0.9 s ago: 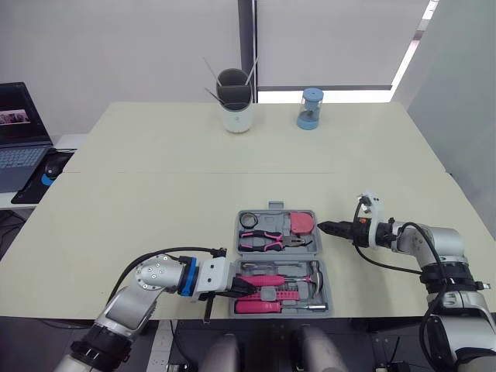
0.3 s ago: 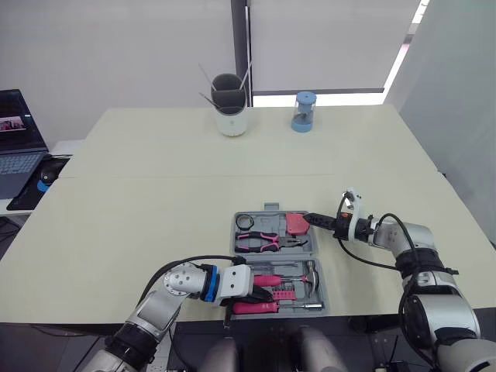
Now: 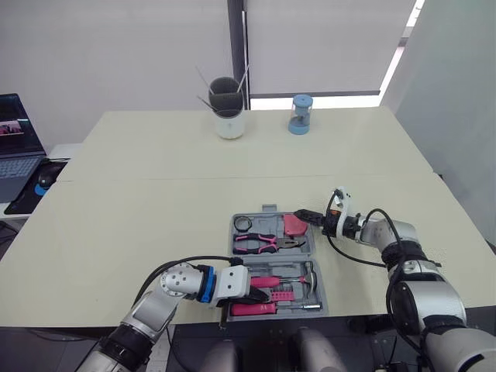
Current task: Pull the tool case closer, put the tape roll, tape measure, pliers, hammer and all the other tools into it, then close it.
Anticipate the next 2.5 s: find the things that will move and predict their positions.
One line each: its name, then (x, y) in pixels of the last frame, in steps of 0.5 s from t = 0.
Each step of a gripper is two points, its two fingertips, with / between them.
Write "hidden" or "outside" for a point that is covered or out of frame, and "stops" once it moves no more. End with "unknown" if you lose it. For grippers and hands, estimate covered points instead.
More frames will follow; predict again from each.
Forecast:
gray tool case: (276, 266) (275, 263) (277, 268) (278, 273) (281, 281) (282, 288)
pink tape measure: (295, 224) (294, 219) (301, 231) (309, 243) hidden hidden
left gripper: (270, 297)/(268, 300) (268, 297)/(267, 300) (243, 297)/(241, 300) (217, 297)/(216, 301) (204, 257)/(209, 265) (201, 217)/(212, 230)
right gripper: (294, 212)/(294, 214) (287, 205)/(287, 206) (295, 210)/(295, 213) (304, 216)/(303, 220) (335, 207)/(322, 217) (362, 195)/(339, 212)

